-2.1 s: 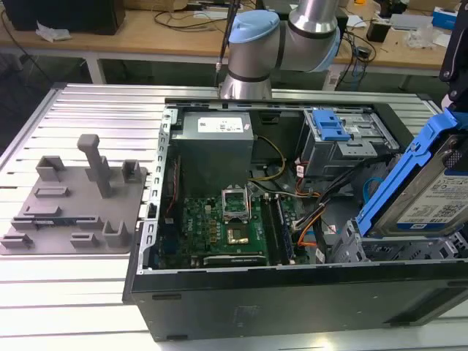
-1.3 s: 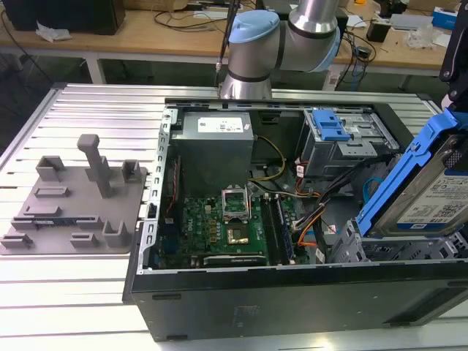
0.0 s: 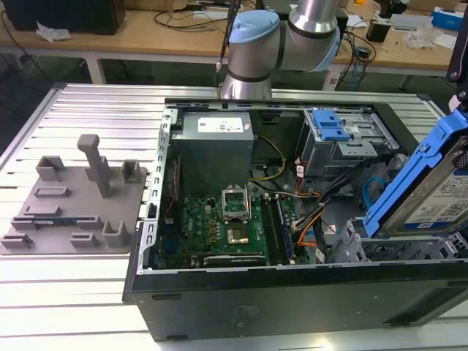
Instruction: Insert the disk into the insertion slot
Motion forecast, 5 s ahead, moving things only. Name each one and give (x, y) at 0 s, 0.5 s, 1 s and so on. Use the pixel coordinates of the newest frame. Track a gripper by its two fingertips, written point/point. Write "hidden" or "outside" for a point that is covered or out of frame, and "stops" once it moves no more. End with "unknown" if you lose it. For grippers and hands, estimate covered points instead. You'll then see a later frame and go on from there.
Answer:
hard disk in blue caddy: (448, 178) (456, 177) (456, 174) (453, 171) (449, 167) (445, 164) (441, 160) (437, 156) stops
gripper: (446, 144)/(465, 166) (455, 143)/outside (450, 139)/outside (447, 137)/(464, 158) (434, 129)/(449, 148) (429, 124)/(443, 142) (429, 124)/(443, 142) (429, 123)/(444, 141) (429, 123)/(445, 141) (432, 124)/(447, 142) (428, 124)/(443, 141)

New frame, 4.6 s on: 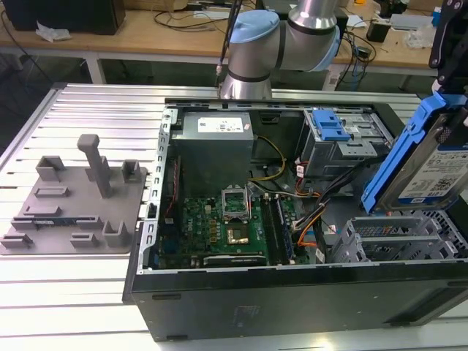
hard disk in blue caddy: (439, 155) (437, 156) (435, 158) (433, 159) (433, 161) (433, 162) (434, 164) (433, 166) (432, 168) (431, 170) (430, 172)
gripper: (431, 124)/(446, 142) (428, 124)/(442, 142) (426, 127)/(440, 145) (425, 129)/(439, 147) (425, 130)/(438, 148) (426, 133)/(439, 151) (426, 134)/(439, 152) (425, 135)/(439, 153) (425, 138)/(439, 156) (424, 141)/(438, 159) (423, 144)/(437, 162)

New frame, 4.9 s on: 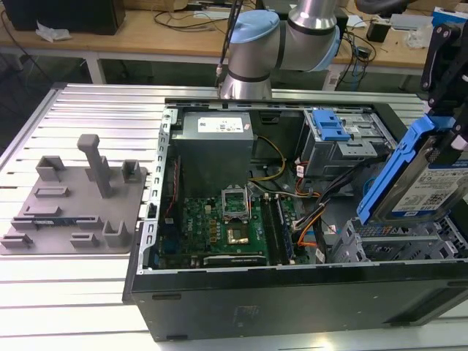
hard disk in blue caddy: (431, 172) (429, 175) (427, 178) (426, 181) (423, 186) (421, 190) (418, 195) (416, 199) (410, 207) (397, 225) (383, 244)
gripper: (423, 143)/(437, 162) (421, 147)/(435, 166) (420, 150)/(433, 168) (418, 153)/(431, 172) (418, 156)/(431, 175) (415, 160)/(428, 179) (412, 164)/(425, 182) (408, 170)/(420, 189) (403, 177)/(414, 196) (396, 184)/(409, 206) (394, 179)/(412, 210)

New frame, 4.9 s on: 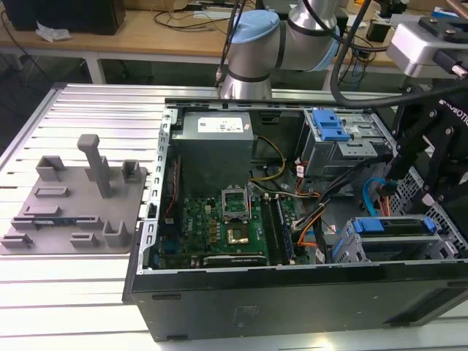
gripper: (394, 179)/(412, 210) (392, 176)/(411, 205) (386, 166)/(405, 190) (374, 144)/(390, 165) (375, 140)/(392, 157) (386, 148)/(398, 158) (387, 150)/(398, 160) (393, 148)/(405, 157) (406, 152)/(418, 160) (399, 157)/(410, 165) (391, 150)/(402, 156)

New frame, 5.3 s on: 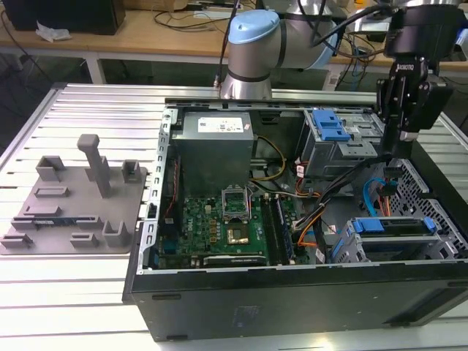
gripper: (389, 153)/(399, 159) (389, 157)/(399, 163) (389, 157)/(399, 164) (387, 159)/(397, 166) (389, 161)/(399, 167) (389, 163)/(398, 168) (391, 167)/(402, 172) (391, 169)/(401, 173) (391, 168)/(401, 172) (391, 170)/(399, 173) (390, 172)/(398, 175)

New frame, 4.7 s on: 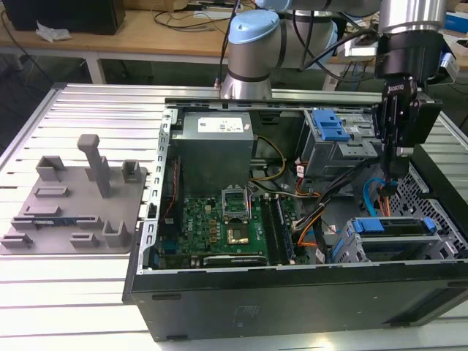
gripper: (391, 171)/(398, 174) (390, 171)/(397, 174) (389, 170)/(397, 173) (391, 172)/(394, 172) (392, 172)/(394, 173) (394, 173)/(397, 174) (392, 174)/(394, 175) (391, 173)/(393, 175) (389, 171)/(391, 173) stops

